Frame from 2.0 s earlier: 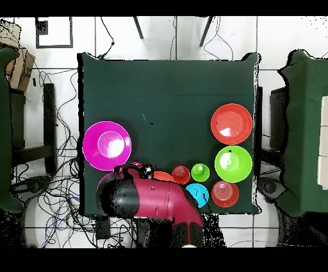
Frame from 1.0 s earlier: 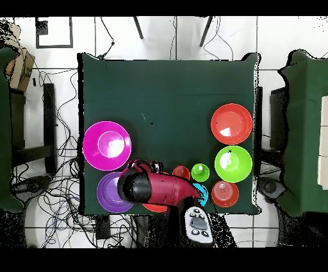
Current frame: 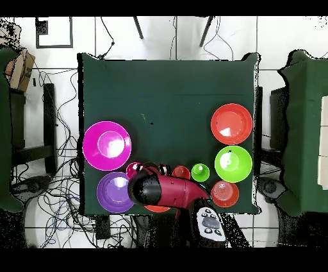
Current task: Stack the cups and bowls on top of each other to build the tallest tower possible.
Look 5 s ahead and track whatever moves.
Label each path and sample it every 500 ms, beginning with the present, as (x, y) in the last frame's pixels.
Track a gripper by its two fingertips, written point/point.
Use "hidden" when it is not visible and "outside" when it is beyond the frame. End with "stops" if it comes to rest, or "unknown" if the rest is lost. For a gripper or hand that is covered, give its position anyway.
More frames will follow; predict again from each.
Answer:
gripper: (151, 164)/(161, 164) (150, 162)/(161, 162) (149, 160)/(159, 161) (148, 160)/(159, 160) (148, 160)/(158, 160) (148, 161)/(158, 161) (146, 161)/(156, 161) (152, 159)/(163, 160) (162, 158)/(173, 159) (168, 160)/(178, 161) (169, 164)/(180, 165)

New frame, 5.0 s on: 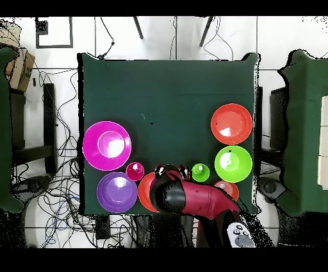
gripper: (169, 164)/(180, 165) (168, 166)/(179, 166) (165, 168)/(176, 168) (164, 172)/(174, 172) (164, 172)/(174, 172) (163, 171)/(173, 171) (163, 171)/(172, 171) (163, 171)/(172, 171) (165, 170)/(175, 170) (169, 169)/(180, 169) (173, 172)/(182, 173)

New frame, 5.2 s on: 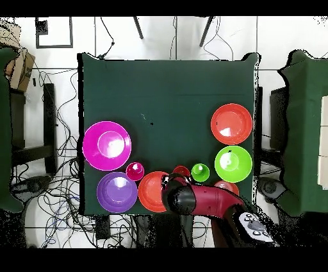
small red cup: (181, 174) (181, 174) (182, 177) (182, 177) (184, 175) (183, 169) (181, 163) (180, 156) (179, 151) (175, 144) (173, 138)
gripper: (172, 175)/(181, 175) (168, 181)/(178, 181) (167, 182)/(177, 181) (173, 178)/(175, 178) (175, 176)/(175, 176) (176, 170)/(176, 170) (173, 164)/(173, 164) (171, 155)/(171, 155) (171, 148)/(171, 148) (167, 142)/(167, 142) (164, 138)/(164, 138)

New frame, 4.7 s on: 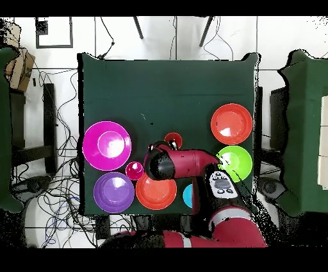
small red cup: (173, 141) (173, 137) (174, 134) (175, 130) (173, 125) stops
gripper: (166, 141)/(166, 141) (165, 137)/(165, 137) (167, 134)/(167, 134) (168, 131)/(168, 131) (167, 124)/(167, 124) (160, 121)/(170, 119) (159, 120)/(169, 119) (166, 126)/(177, 124) (174, 142)/(184, 141) (174, 155)/(184, 154) (179, 158)/(189, 158)

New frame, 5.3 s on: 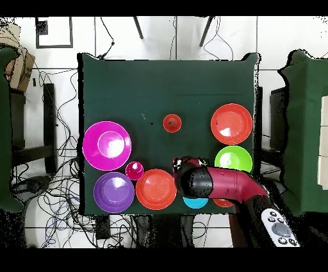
gripper: (184, 159)/(194, 159) (182, 161)/(192, 161) (178, 167)/(188, 166) (182, 168)/(192, 168) (187, 164)/(197, 164) (185, 166)/(195, 165) (182, 169)/(191, 169) (182, 168)/(191, 168) (185, 167)/(194, 167) (188, 168)/(198, 168) (189, 171)/(198, 171)

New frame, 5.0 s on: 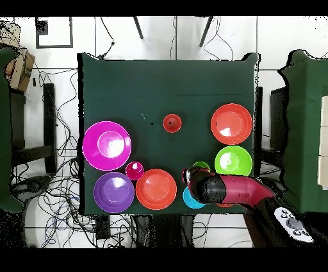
small green cup: (201, 170) (200, 171) (197, 174) (201, 172) (206, 168) (199, 165) (188, 162) (178, 162) (172, 167) (167, 168) (165, 169)
small blue bowl: (196, 196) (196, 196) (195, 202) stops
gripper: (189, 171)/(199, 170) (186, 174)/(195, 173) (188, 174)/(191, 173) (194, 171)/(195, 171) (199, 168)/(199, 168) (190, 165)/(190, 165) (178, 161)/(178, 161) (168, 163)/(168, 163) (163, 167)/(163, 167) (159, 168)/(159, 168) (153, 168)/(153, 168)

